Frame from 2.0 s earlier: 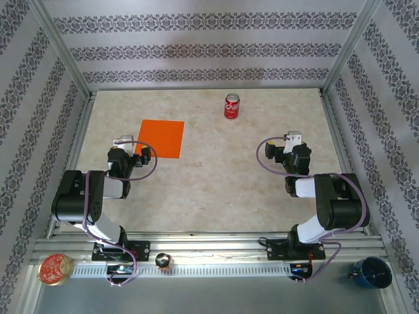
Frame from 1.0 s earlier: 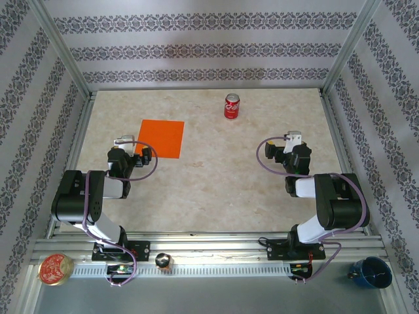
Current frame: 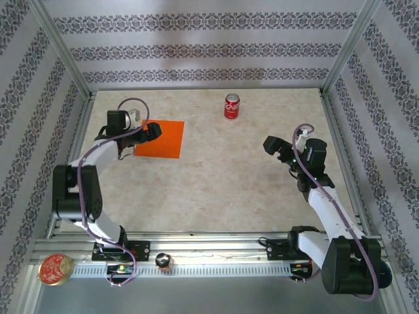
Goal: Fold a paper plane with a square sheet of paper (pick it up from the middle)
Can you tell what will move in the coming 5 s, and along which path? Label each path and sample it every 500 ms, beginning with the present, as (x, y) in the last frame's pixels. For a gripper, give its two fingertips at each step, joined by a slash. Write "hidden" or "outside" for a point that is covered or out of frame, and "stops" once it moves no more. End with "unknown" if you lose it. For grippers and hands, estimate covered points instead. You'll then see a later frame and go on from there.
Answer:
orange paper sheet: (160, 139) (160, 139) (171, 146) (188, 169) (188, 169) (188, 170) stops
robot's left gripper: (142, 136)/(159, 130) (160, 147)/(176, 141) (171, 157)/(187, 153) (190, 180)/(208, 173) (192, 163)/(211, 161) (180, 164)/(198, 165) (180, 168)/(198, 169) (180, 169)/(199, 169) stops
robot's right gripper: (266, 138)/(282, 145) (255, 145)/(268, 153) (255, 149)/(267, 160) (241, 157)/(254, 168) (238, 157)/(253, 167) (238, 161)/(254, 170) (233, 164)/(250, 172) (228, 163)/(245, 171) (227, 164)/(244, 173) stops

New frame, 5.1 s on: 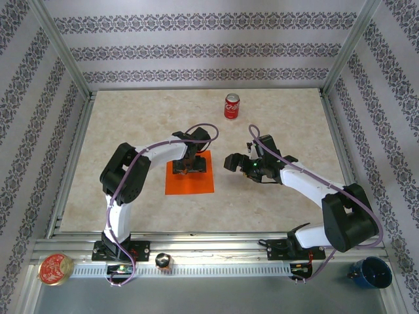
orange paper sheet: (190, 173) (191, 173) (200, 172) (227, 166) (228, 171) (217, 176) (214, 176) stops
robot's left gripper: (181, 172)/(199, 172) (186, 172)/(197, 172) (199, 170)/(206, 169) (224, 164)/(229, 161) (221, 172)/(227, 168) (207, 177)/(215, 173) (201, 177)/(211, 173) (197, 177)/(207, 174) stops
robot's right gripper: (226, 166)/(243, 174) (235, 157)/(252, 167) (249, 156)/(265, 168) (247, 152)/(261, 164) (241, 154)/(253, 165) (233, 159)/(245, 169) (232, 158)/(245, 169) (231, 159)/(244, 170) (230, 159)/(243, 170) (231, 162)/(242, 171) (231, 167)/(241, 175)

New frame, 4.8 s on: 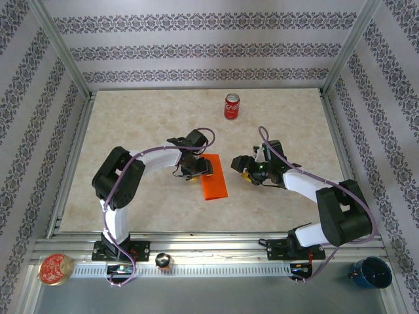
robot's right gripper: (231, 166)/(241, 175) (231, 167)/(241, 176) (231, 168)/(241, 176) (230, 168)/(241, 177) (229, 169)/(238, 175) (227, 174)/(227, 174) (220, 174)/(221, 174) (223, 172)/(223, 173) (218, 173)/(218, 173) stops

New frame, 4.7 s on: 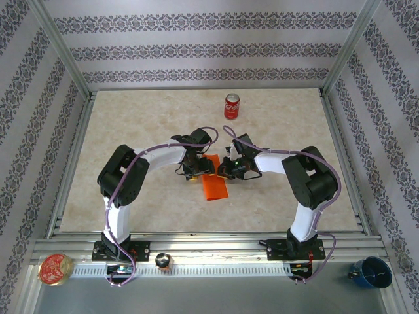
robot's left gripper: (197, 178)/(210, 175) (202, 173)/(209, 170) (211, 170)/(211, 169) (207, 177)/(207, 177) (207, 171)/(207, 171) (206, 185)/(206, 185) (209, 181)/(209, 181) (208, 190)/(208, 190) (212, 190)/(212, 190) (210, 194)/(211, 194) (207, 202)/(208, 201)

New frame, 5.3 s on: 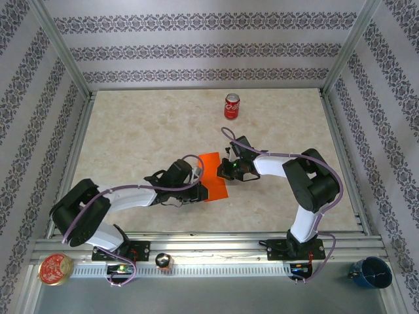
robot's left gripper: (207, 197)/(208, 197) (205, 178)/(206, 177) (203, 178)/(205, 178) (203, 170)/(203, 170) (203, 168)/(203, 168) (201, 162)/(201, 162) (197, 159)/(197, 159) (191, 154)/(191, 154) (200, 159)/(200, 159) stops

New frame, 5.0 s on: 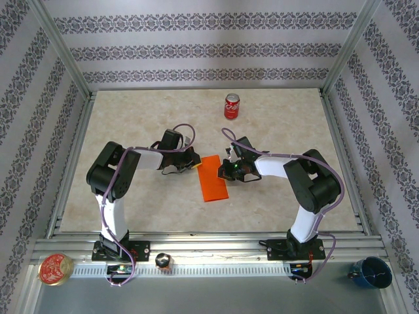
robot's left gripper: (200, 162)/(200, 162) (193, 157)/(193, 157) (208, 161)/(208, 161) (205, 174)/(205, 174) (207, 176)/(207, 176) (206, 188)/(206, 188) (212, 192)/(212, 192) (211, 202)/(211, 202) (208, 178)/(208, 178) (210, 163)/(210, 163) (206, 165)/(206, 165)
robot's right gripper: (219, 176)/(220, 176) (219, 176)/(220, 176) (219, 176)/(220, 177) (219, 176)/(220, 177) (219, 176)/(220, 176) (219, 176)/(220, 177) (219, 176)/(220, 177) (219, 176)/(220, 177) (220, 177)/(220, 177) (227, 179)/(231, 181) (229, 192)/(235, 196)

